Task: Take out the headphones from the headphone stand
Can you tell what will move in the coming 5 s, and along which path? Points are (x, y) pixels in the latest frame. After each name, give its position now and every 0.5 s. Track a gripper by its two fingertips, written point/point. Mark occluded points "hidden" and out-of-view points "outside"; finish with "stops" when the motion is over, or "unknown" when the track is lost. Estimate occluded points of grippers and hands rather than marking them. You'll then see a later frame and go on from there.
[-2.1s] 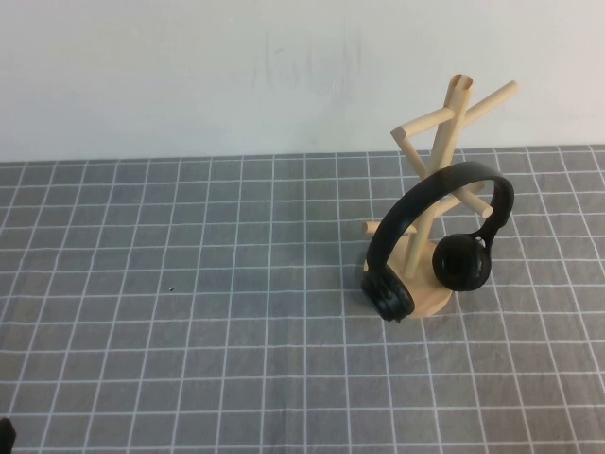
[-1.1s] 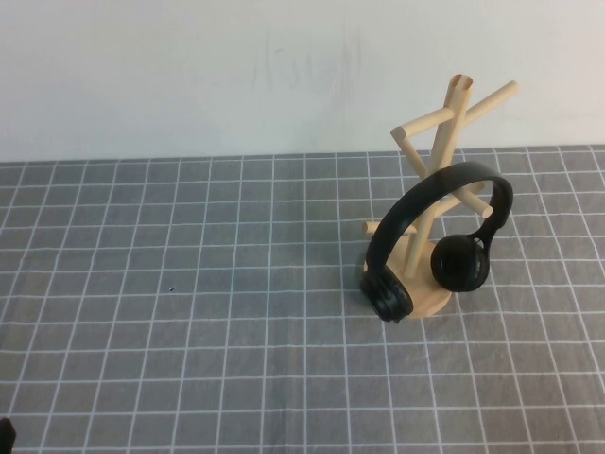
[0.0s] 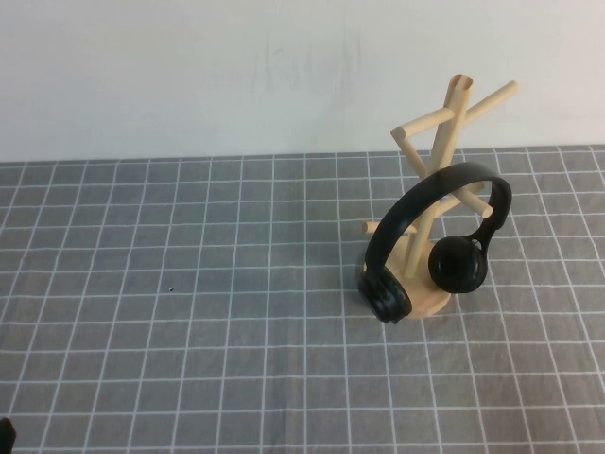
black headphones: (435, 241) (436, 241) (437, 241) (437, 241) (437, 241) (437, 241) (441, 237) (447, 233) (453, 226) (459, 216) (488, 205)
robot's right gripper: outside outside outside (451, 246)/(457, 246) (399, 229)/(432, 234) (384, 224)/(419, 238) (387, 198)/(420, 213) (394, 182)/(421, 193) (392, 195)/(399, 197) (389, 189)/(395, 190) (410, 176)/(417, 177)

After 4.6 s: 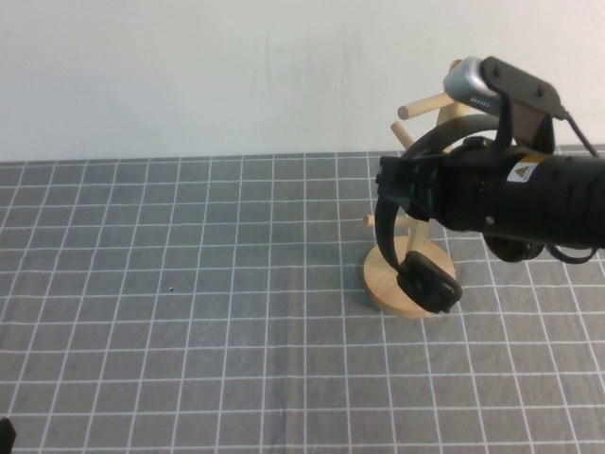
black headphones: (460, 214) (494, 203) (566, 325) (556, 382) (474, 396) (435, 389) (395, 382) (376, 378) (370, 377) stops
robot's right gripper: (391, 183)/(397, 185) (422, 177)/(429, 178) (505, 321)/(513, 321) (491, 369)/(499, 369) (386, 390)/(393, 390) (317, 371)/(323, 371) (293, 369)/(300, 369) (282, 370)/(291, 369) (273, 371)/(306, 368) (311, 284)/(317, 283) (464, 249)/(471, 247)

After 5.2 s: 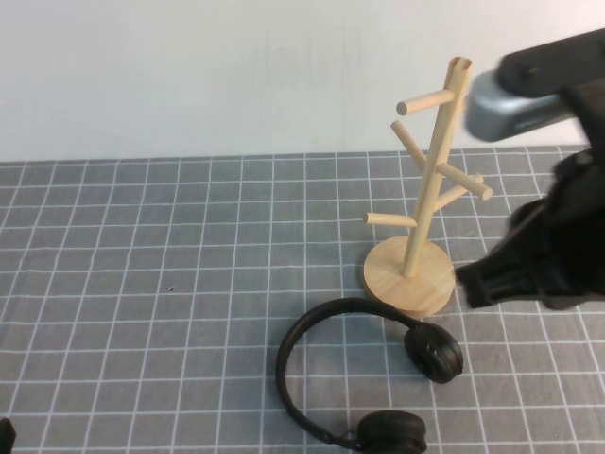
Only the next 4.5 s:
robot's right gripper: (502, 260)/(506, 258) (576, 236)/(576, 236) outside outside outside outside outside stops

